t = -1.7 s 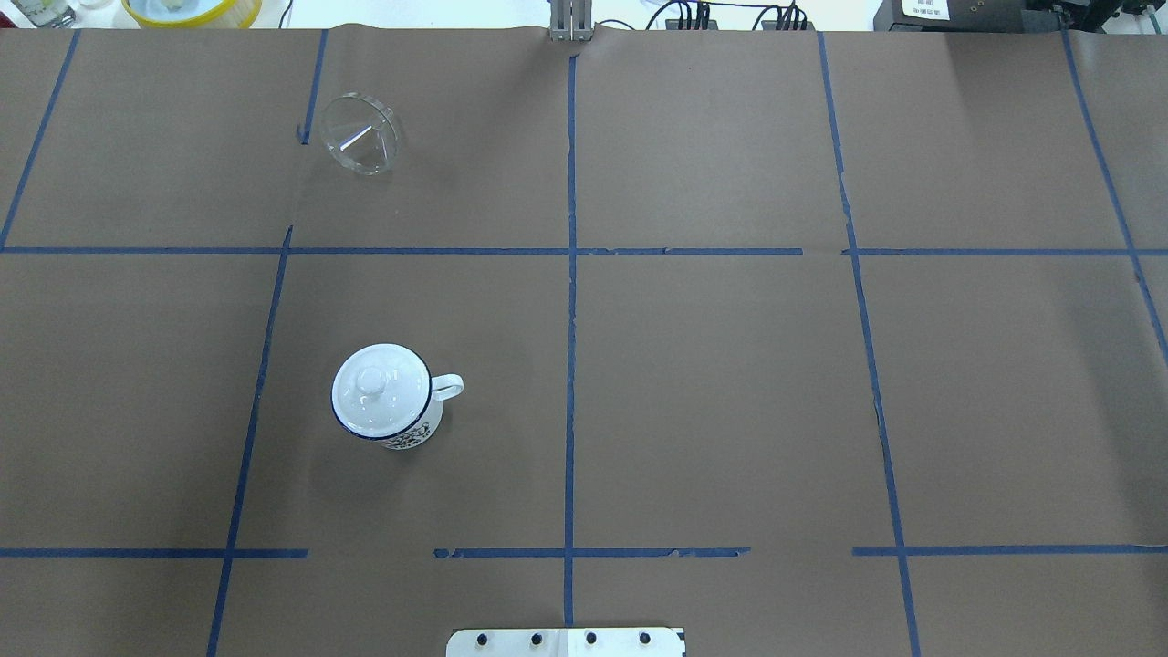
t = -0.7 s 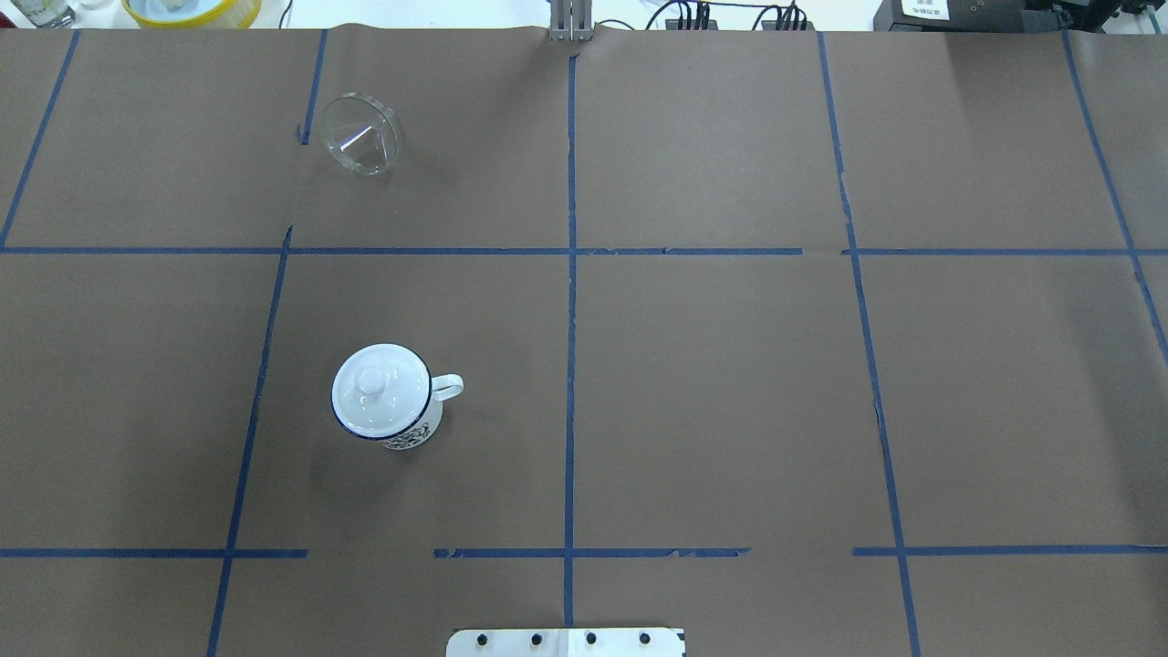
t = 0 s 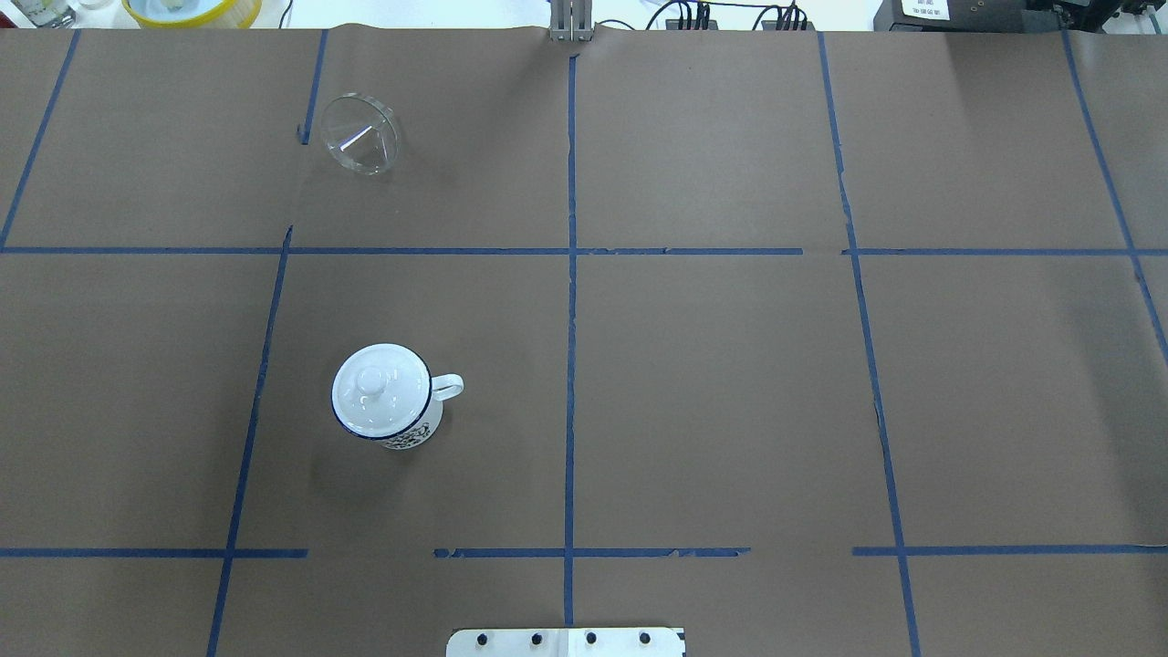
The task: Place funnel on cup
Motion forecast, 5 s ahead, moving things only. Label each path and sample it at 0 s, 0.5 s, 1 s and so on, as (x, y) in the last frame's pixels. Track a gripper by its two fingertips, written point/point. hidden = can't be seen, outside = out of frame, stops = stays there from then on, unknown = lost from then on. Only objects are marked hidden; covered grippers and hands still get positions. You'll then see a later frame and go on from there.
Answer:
white round lid: (381, 389) (381, 389) (381, 389) (381, 389) (381, 389) (381, 389) (381, 387) (380, 384) (380, 381) (336, 393) (270, 413)
robot's left gripper: outside (40, 208)/(104, 210) (236, 287)/(309, 275) (330, 347)/(410, 331) (336, 368)/(416, 353) (335, 376)/(414, 362) (334, 385)/(413, 372) (358, 387)/(398, 381) (364, 383)/(394, 378) (286, 369)/(321, 365) (199, 411)/(232, 409)

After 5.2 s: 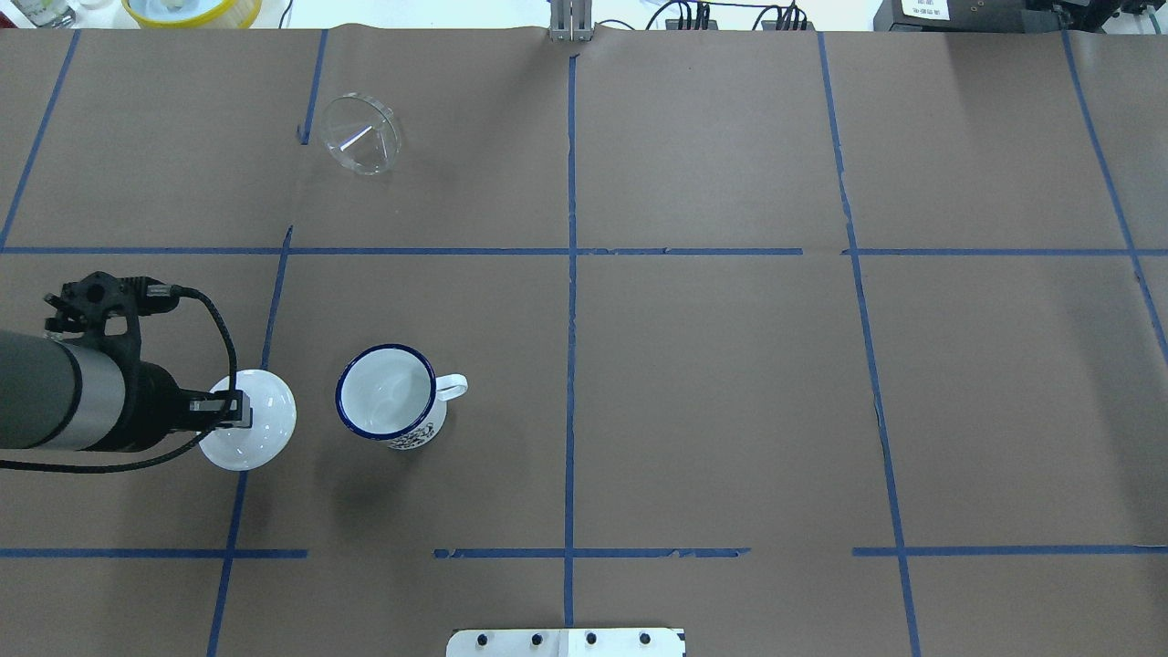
white round lid: (246, 420) (260, 442) (273, 464) (277, 472) stops
robot's left gripper: (216, 418)/(247, 416) (247, 449)/(274, 448) (257, 469)/(283, 469) (251, 466)/(294, 467) (222, 411)/(293, 406) (228, 300)/(293, 268) (332, 205)/(366, 149) (364, 162)/(379, 101) (367, 139)/(376, 82) (359, 119)/(365, 74) (360, 108)/(364, 77)

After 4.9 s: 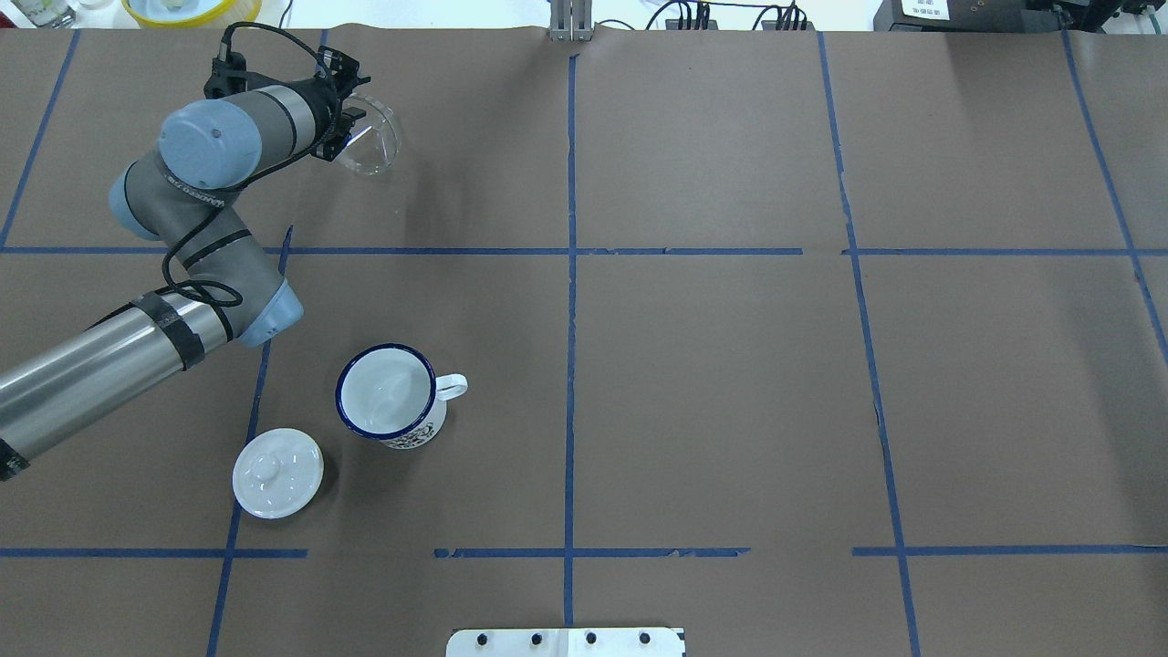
clear glass funnel: (361, 135) (361, 129) (381, 108) (402, 87) (376, 167) (352, 263) (361, 313) (372, 353) (386, 375) (391, 388) (382, 389)
robot's left gripper: (360, 111)/(364, 74) (364, 90)/(364, 87) (378, 37)/(379, 34) (415, 25)/(416, 21) (403, 95)/(404, 92) (400, 238)/(403, 236) (416, 309)/(419, 307) (429, 362)/(432, 361) (446, 380)/(449, 379) (438, 377)/(442, 376) (429, 379)/(432, 378)

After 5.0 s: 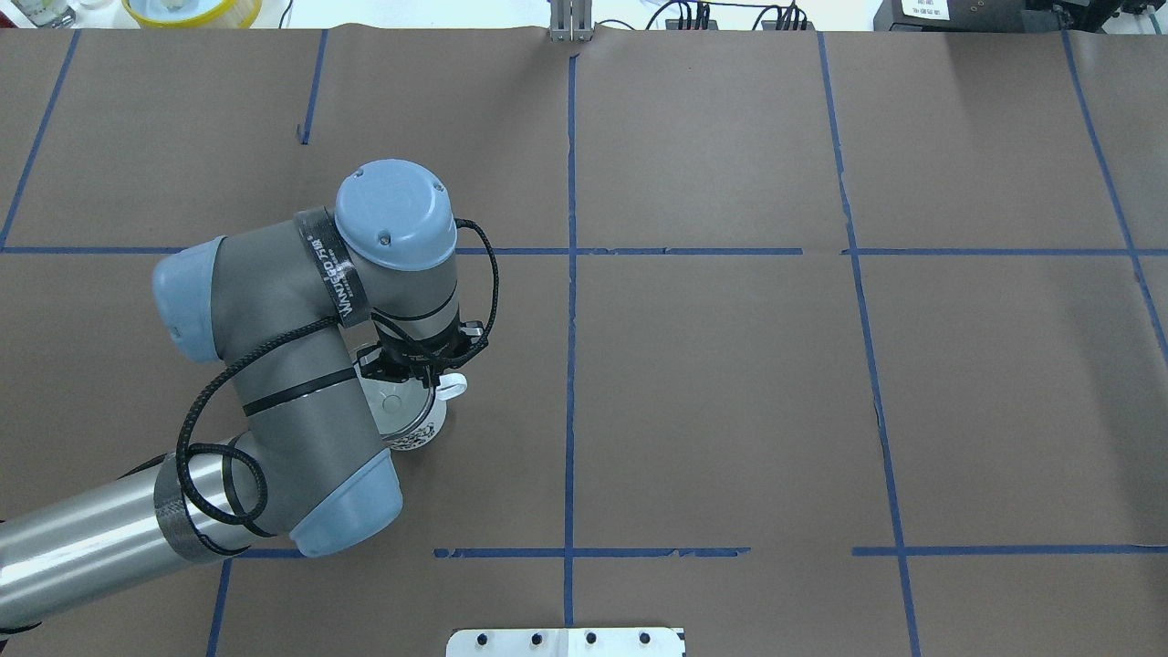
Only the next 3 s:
robot's left gripper: (429, 379)/(433, 378) (391, 361)/(447, 348) (196, 230)/(282, 229) outside outside outside outside

